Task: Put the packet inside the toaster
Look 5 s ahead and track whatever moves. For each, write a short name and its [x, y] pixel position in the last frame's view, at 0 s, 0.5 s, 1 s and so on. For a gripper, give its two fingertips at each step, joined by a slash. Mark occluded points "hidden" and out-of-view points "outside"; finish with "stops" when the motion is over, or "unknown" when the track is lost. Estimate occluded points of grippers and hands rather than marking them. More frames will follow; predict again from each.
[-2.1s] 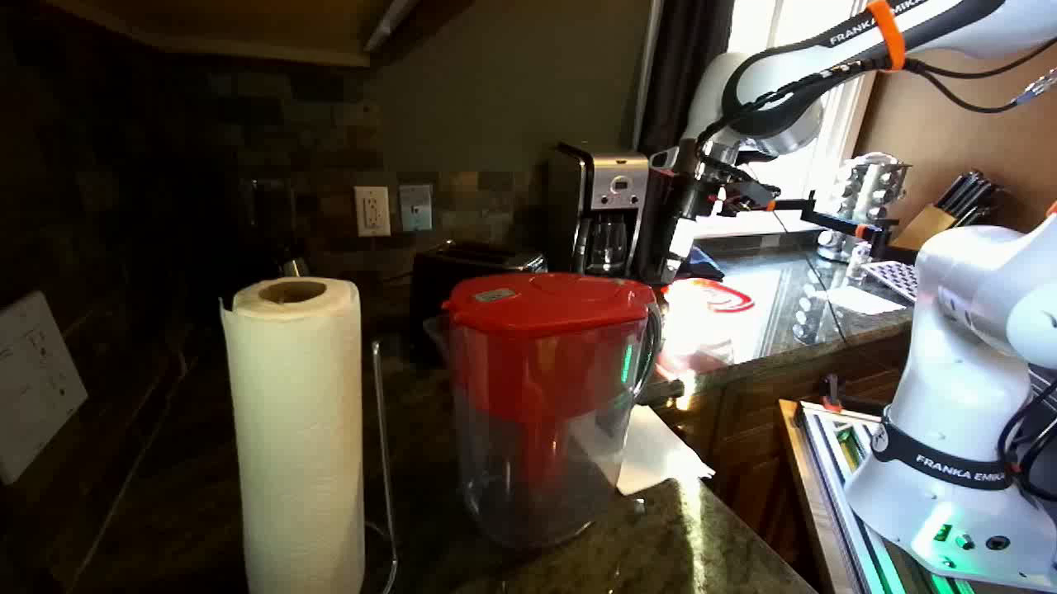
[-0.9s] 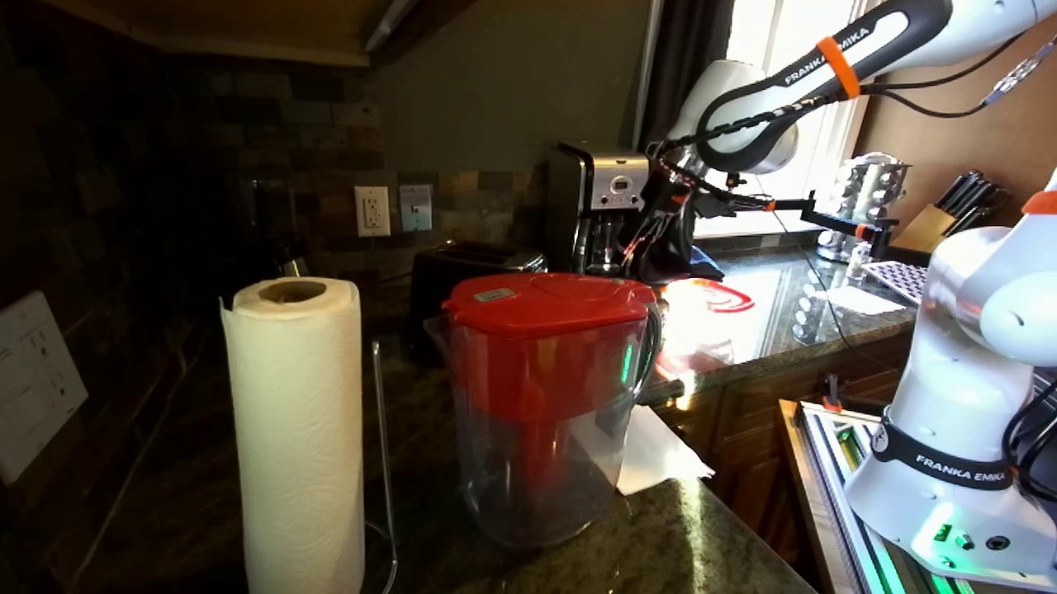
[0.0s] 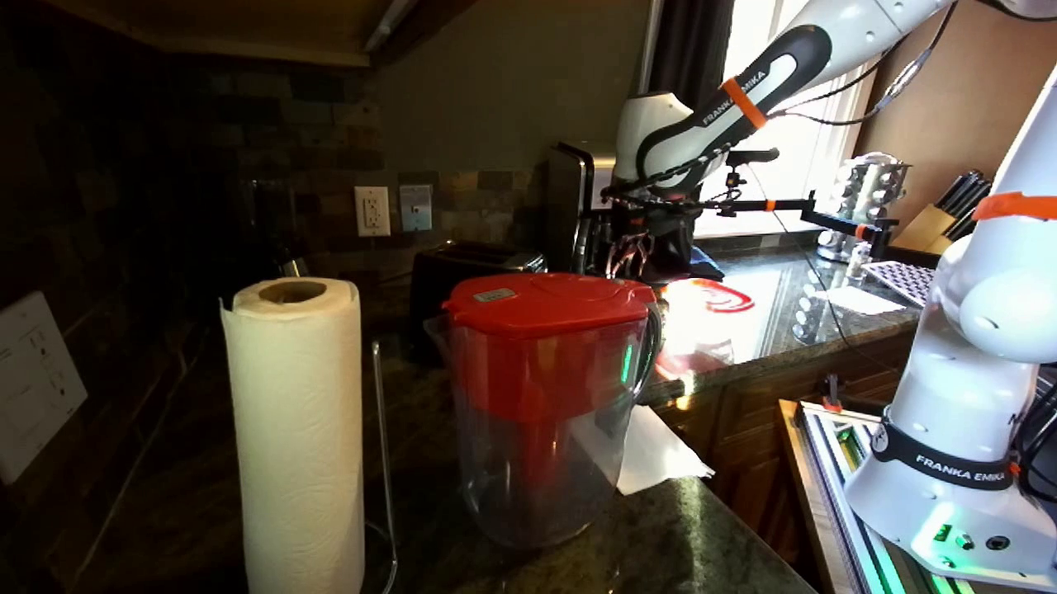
gripper: [635, 274]/[610, 288] [627, 284]/[598, 294] [615, 294]/[581, 300] [604, 305]/[569, 311] [593, 313]/[568, 318] [579, 320]/[574, 321] [575, 318]/[574, 318] [574, 299]/[573, 299] [584, 279]/[584, 279] [596, 272]/[596, 272] [606, 256]/[606, 256]

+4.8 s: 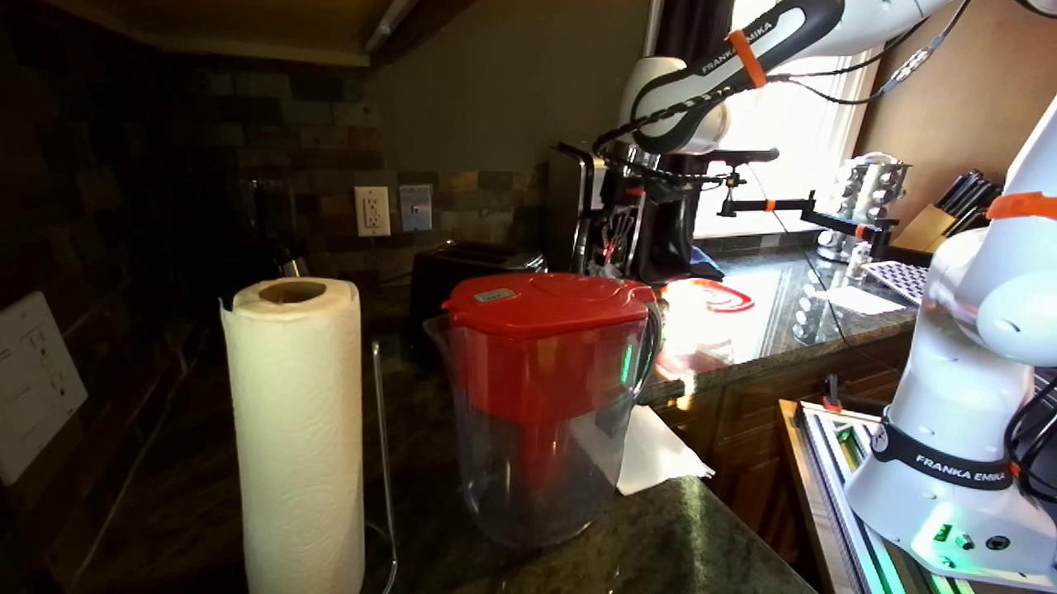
clear packet of colorful candy: [606, 292] [612, 260] [591, 237] [568, 215] [552, 205] [551, 206] [539, 211] [515, 207] [496, 210] [482, 219] [479, 231]
gripper: [602, 264]/[602, 264] [611, 239]/[611, 239] [602, 201]/[602, 201] [572, 167]/[572, 167] [553, 163]/[553, 163] [552, 163]/[552, 163] [539, 167]/[539, 167] [517, 161]/[517, 161] [495, 164]/[495, 164] [481, 174]/[481, 174] [478, 188]/[478, 188]

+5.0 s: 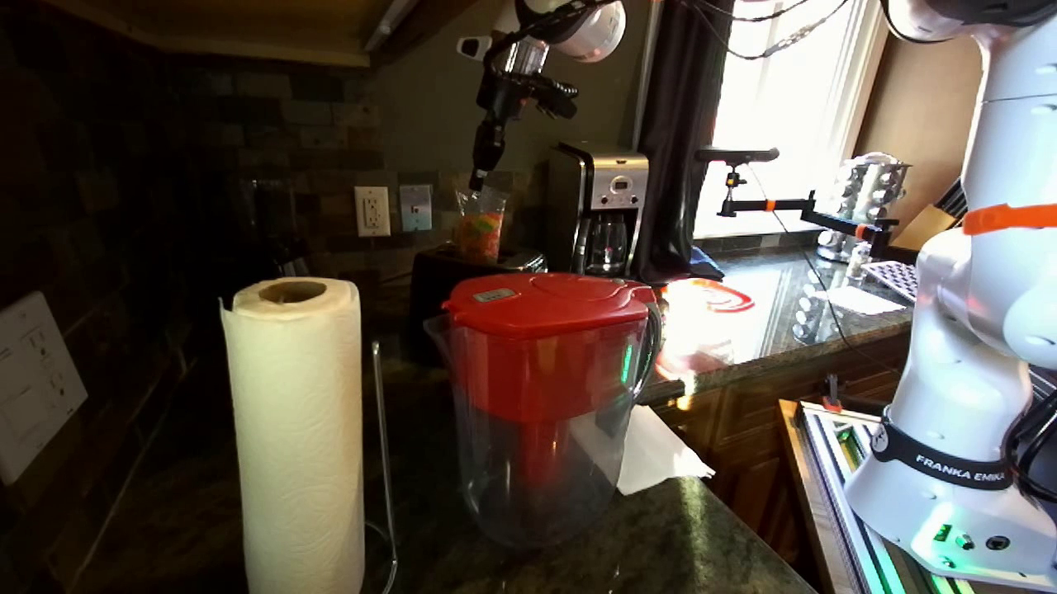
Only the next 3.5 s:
clear packet of colorful candy: [479, 231] [481, 243] [482, 251] [483, 253] [481, 255] stops
gripper: [478, 188]/[478, 188] [478, 204]/[478, 204] [479, 216]/[479, 217] [482, 223]/[482, 223] [480, 218]/[484, 225] [491, 193]/[498, 207] [520, 171]/[521, 184] [553, 161]/[551, 173]

